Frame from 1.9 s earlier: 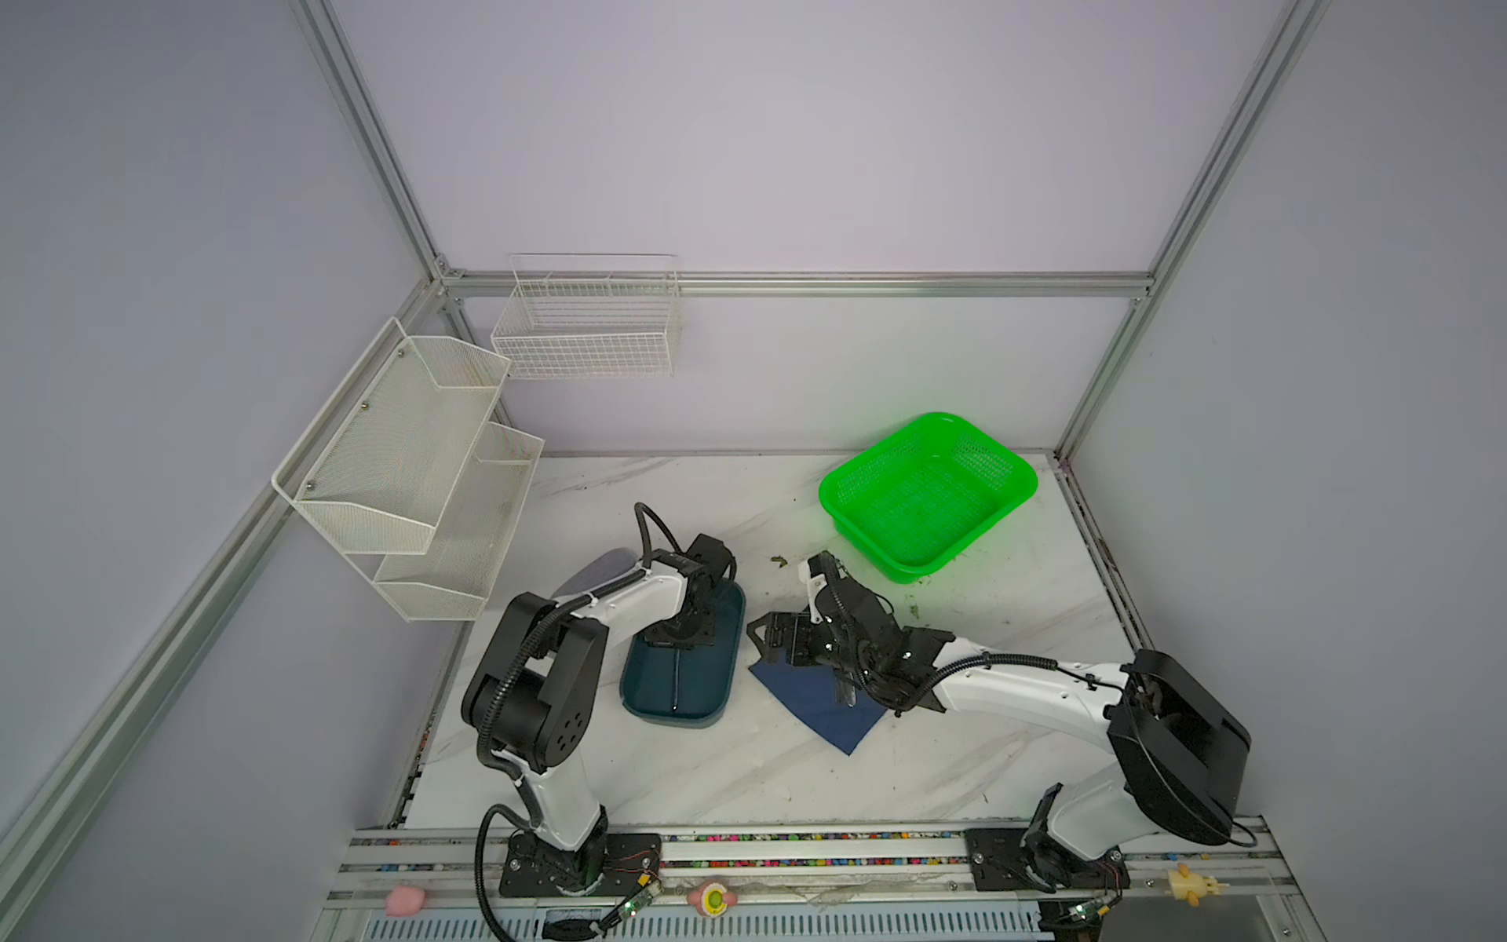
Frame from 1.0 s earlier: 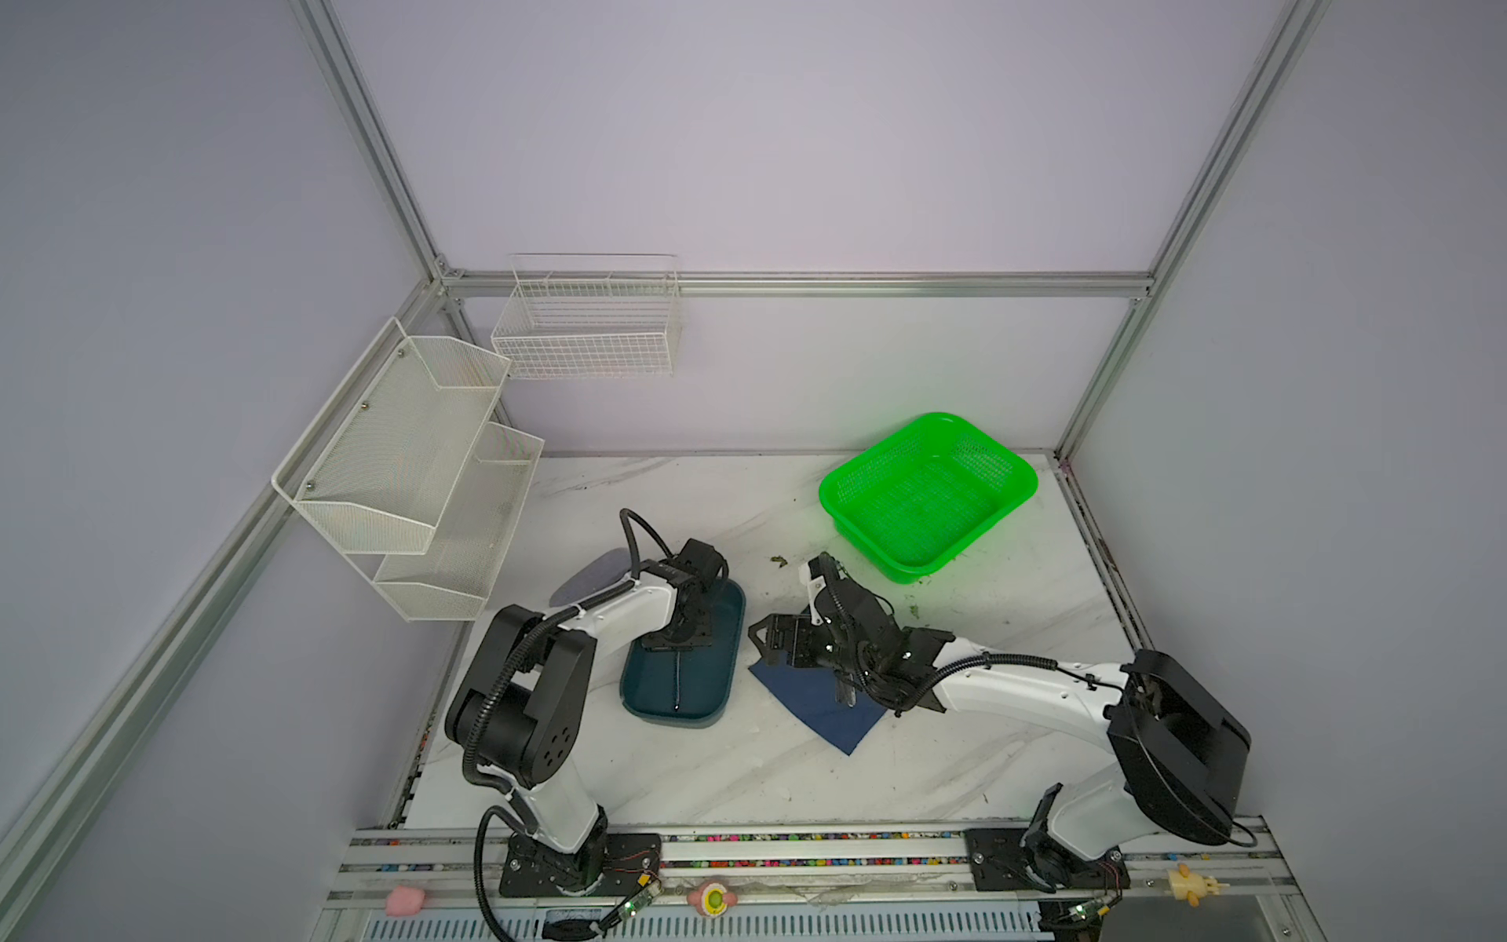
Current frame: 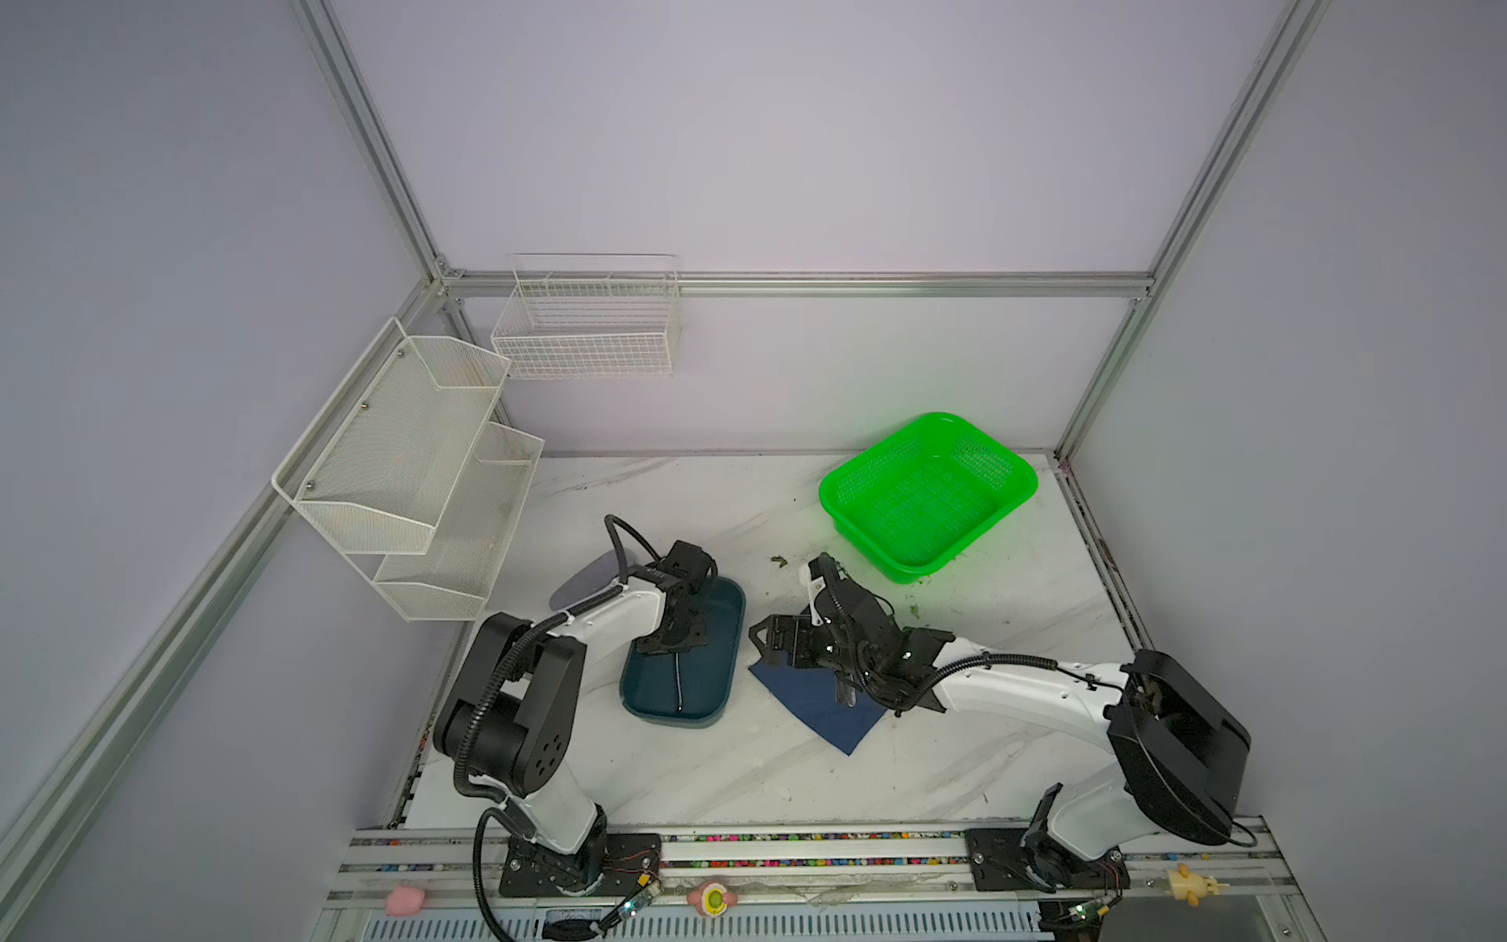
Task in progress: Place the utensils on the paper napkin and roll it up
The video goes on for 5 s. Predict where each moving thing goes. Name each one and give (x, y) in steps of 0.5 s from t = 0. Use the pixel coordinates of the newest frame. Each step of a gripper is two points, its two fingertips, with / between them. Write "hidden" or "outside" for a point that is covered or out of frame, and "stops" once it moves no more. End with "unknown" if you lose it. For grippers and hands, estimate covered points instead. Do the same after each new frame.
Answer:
silver table knife: (676, 652) (671, 653) (669, 658) (674, 656) (689, 641) (717, 614) (749, 613) (779, 633) (805, 652) stops
robot's left gripper: (676, 644)/(678, 644) (672, 646)/(673, 646) (668, 657)/(669, 657) (674, 655)/(675, 655) (690, 632)/(691, 632) (719, 594)/(720, 594) (753, 594)/(754, 594) (785, 642)/(785, 642) (809, 641)/(809, 640) stops
robot's right gripper: (750, 633)/(797, 633) (750, 633)/(798, 634) (750, 634)/(798, 634) (751, 633)/(798, 633) (773, 615)/(819, 618) (801, 597)/(843, 607) (831, 595)/(868, 616) (817, 614)/(852, 633) (826, 611)/(861, 633) stops

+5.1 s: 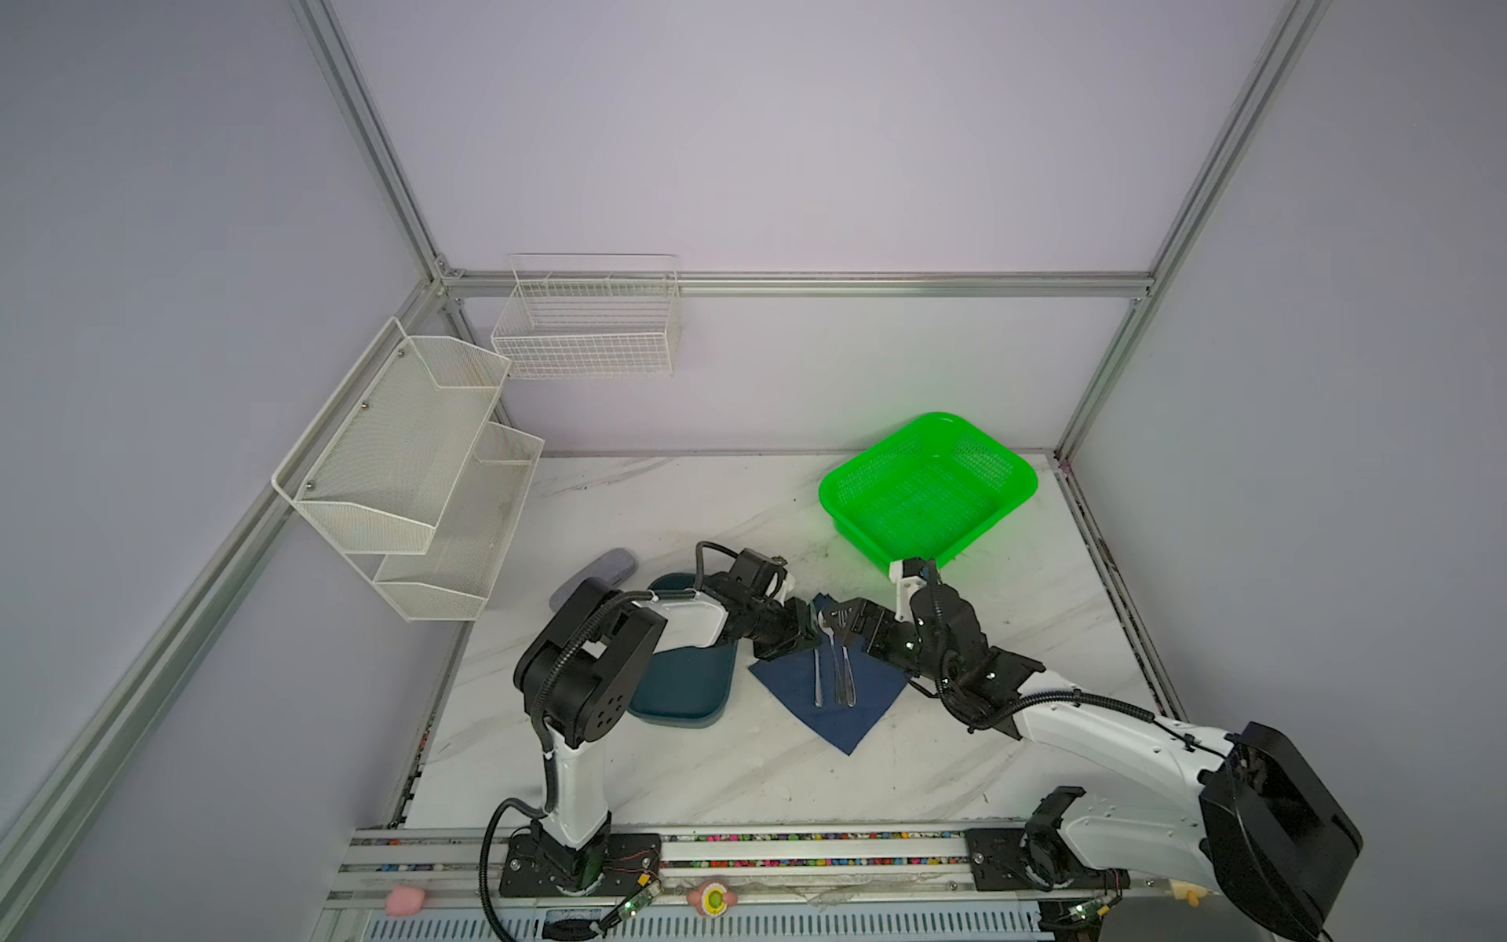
robot's left gripper: (819, 643)/(820, 642) (820, 647)/(821, 646) (820, 645)/(821, 644) (823, 636)/(824, 636) (821, 639)/(823, 639) (819, 639)/(825, 637) (807, 631)/(818, 627) (798, 649)/(810, 646) (753, 676)/(768, 673) (742, 675)/(759, 672) (764, 683)/(781, 682)
robot's right gripper: (825, 610)/(862, 627) (825, 612)/(862, 629) (825, 612)/(862, 629) (824, 615)/(862, 632) (824, 615)/(862, 633) (824, 615)/(862, 633) (825, 618)/(863, 635) (847, 627)/(879, 642) (838, 695)/(866, 709) (830, 728)/(860, 743) (834, 735)/(861, 753)

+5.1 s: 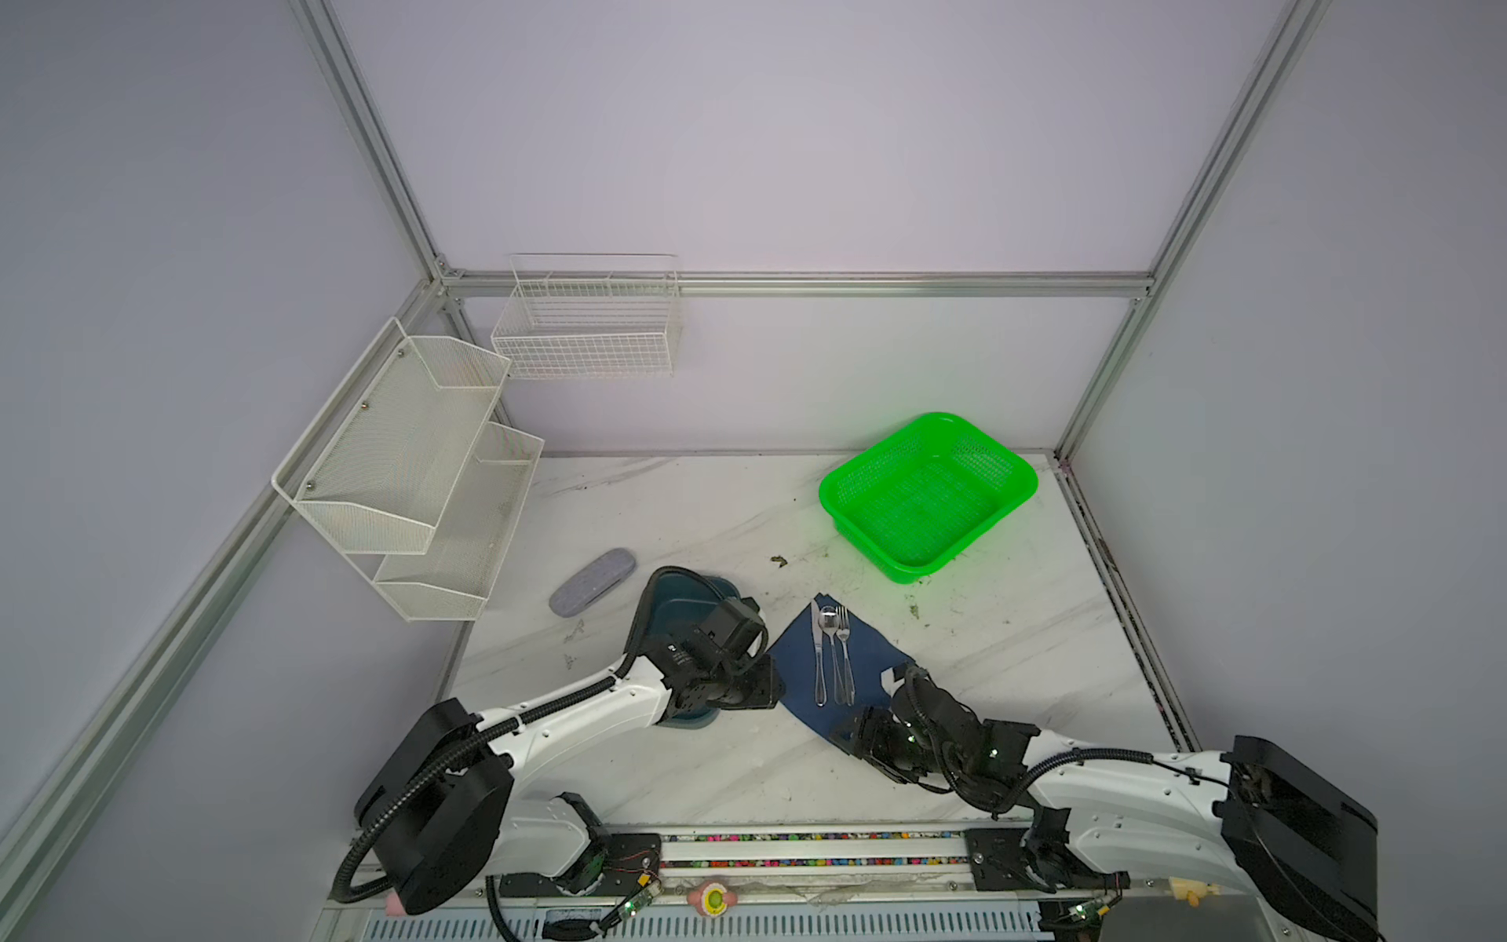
robot's left gripper: (768, 691)/(784, 690) (813, 713)/(822, 714) (830, 723)/(838, 724) (830, 727)/(837, 728) (825, 718)/(831, 718) (821, 714)/(828, 714) (808, 679)/(819, 679) (807, 680)/(817, 681) (827, 682)/(833, 682) (835, 699)/(838, 700) (825, 705)/(828, 705)
robot's right gripper: (831, 733)/(857, 751) (836, 731)/(860, 748) (833, 729)/(858, 746) (839, 727)/(865, 745) (847, 733)/(869, 752) (844, 730)/(862, 748) (839, 715)/(856, 734) (841, 675)/(857, 696) (840, 664)/(855, 685) stops

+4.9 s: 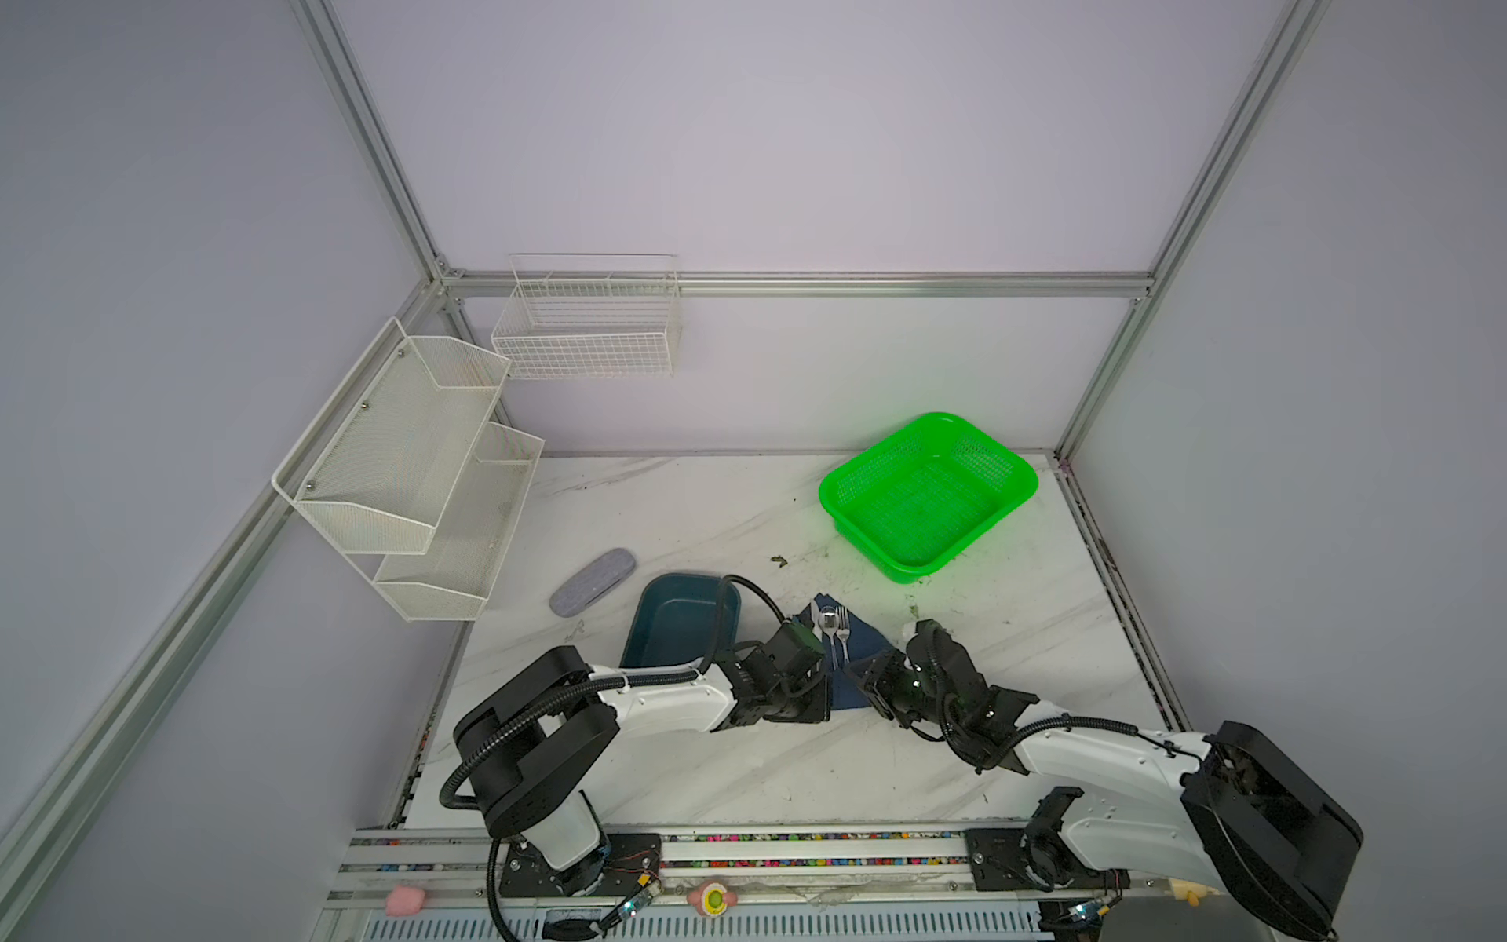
robot's right gripper: (845, 668)/(854, 680) (841, 685)/(849, 690) (845, 693)/(853, 697) (845, 692)/(854, 697) (857, 691)/(867, 697) (864, 694)/(874, 700) (872, 695)/(883, 700) (873, 695)/(883, 700) (873, 695)/(883, 700) (873, 695)/(883, 700) (902, 660)/(920, 670)

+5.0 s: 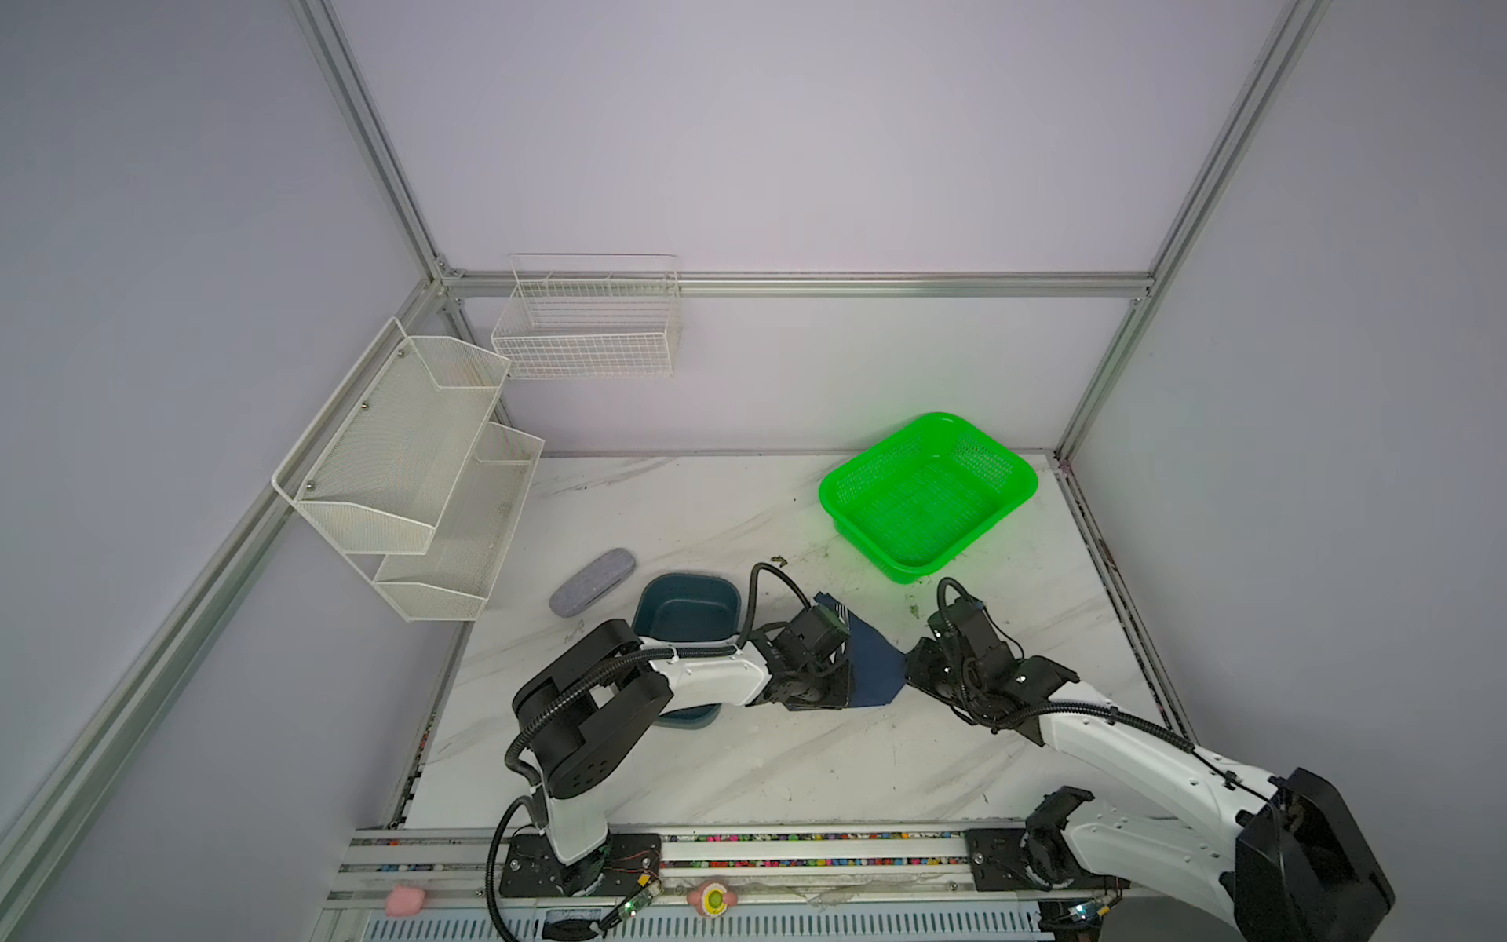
robot's right gripper: (902, 660)/(920, 670) (895, 677)/(910, 692) (887, 678)/(900, 695) (873, 659)/(883, 677) (865, 665)/(877, 683) (864, 677)/(878, 694) (868, 689)/(885, 708) (866, 650)/(881, 666) (864, 645)/(877, 656) (869, 668)/(880, 677) (871, 667)/(881, 674)

